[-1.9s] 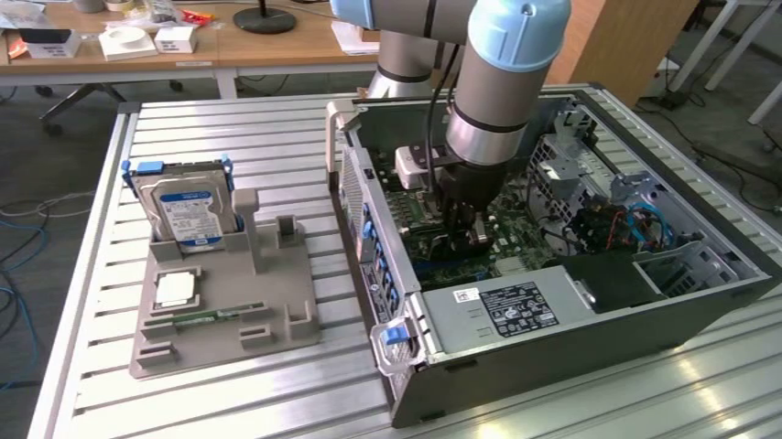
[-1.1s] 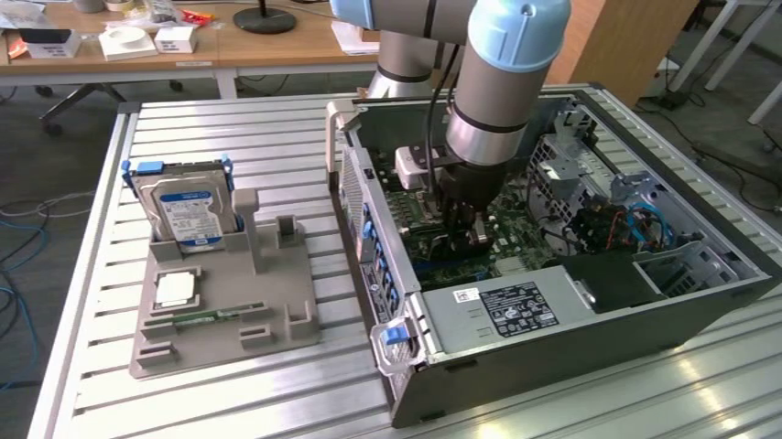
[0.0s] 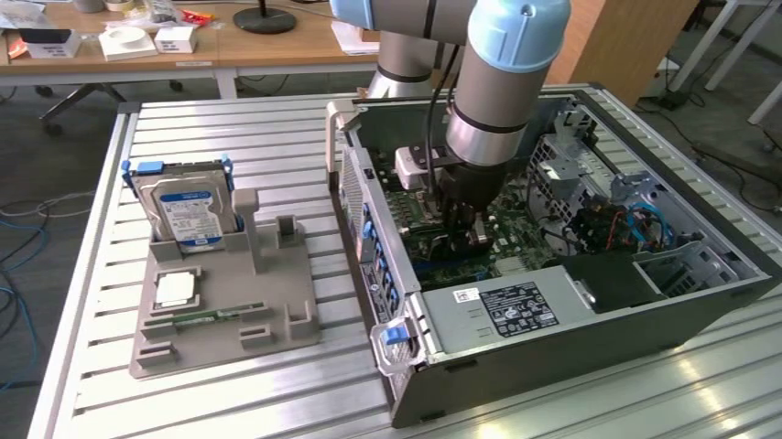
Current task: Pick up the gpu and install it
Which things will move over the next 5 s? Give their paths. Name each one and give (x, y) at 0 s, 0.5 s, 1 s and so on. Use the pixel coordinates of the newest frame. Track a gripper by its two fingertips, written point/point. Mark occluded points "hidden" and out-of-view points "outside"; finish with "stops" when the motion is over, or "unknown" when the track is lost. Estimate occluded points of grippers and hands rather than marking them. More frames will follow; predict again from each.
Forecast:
gripper: (446, 247)/(450, 257) (446, 247)/(450, 257) (446, 247)/(450, 257) (444, 243)/(452, 260) (443, 238)/(454, 265) (444, 232)/(456, 260) (447, 222)/(459, 250) (450, 211)/(463, 239) (453, 202)/(467, 229) (455, 194)/(469, 222) (456, 193)/(470, 221)

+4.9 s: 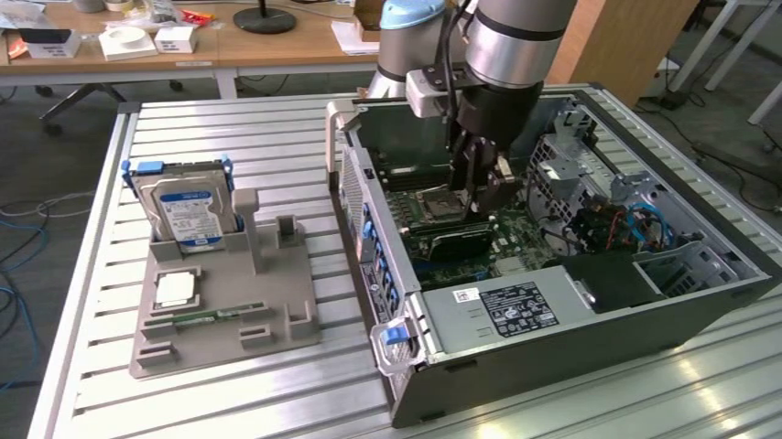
gripper: (456, 193)/(470, 221) (456, 193)/(470, 221) (456, 193)/(470, 221) (456, 193)/(470, 221) (457, 197)/(467, 218) (459, 203)/(465, 213) (462, 208)/(462, 208) (462, 208)/(462, 208) (454, 209)/(454, 209) (451, 212)/(451, 212) (449, 217)/(449, 217)

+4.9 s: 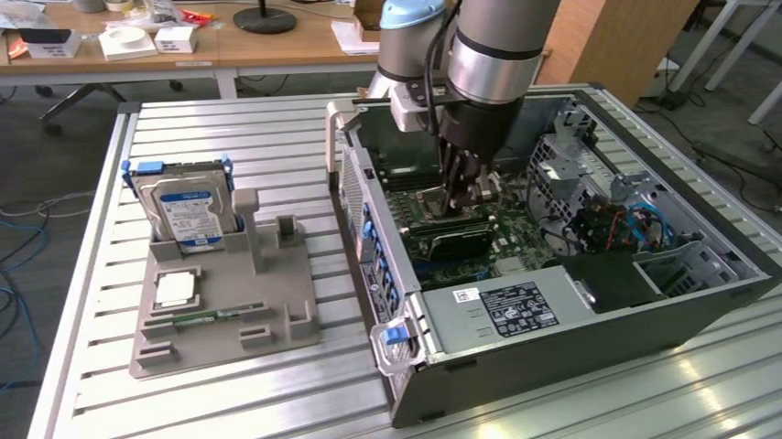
gripper: (450, 216)/(450, 216) (449, 219)/(449, 219) (448, 223)/(448, 223) (447, 223)/(447, 223) (446, 226)/(446, 226) (444, 230)/(444, 230) stops

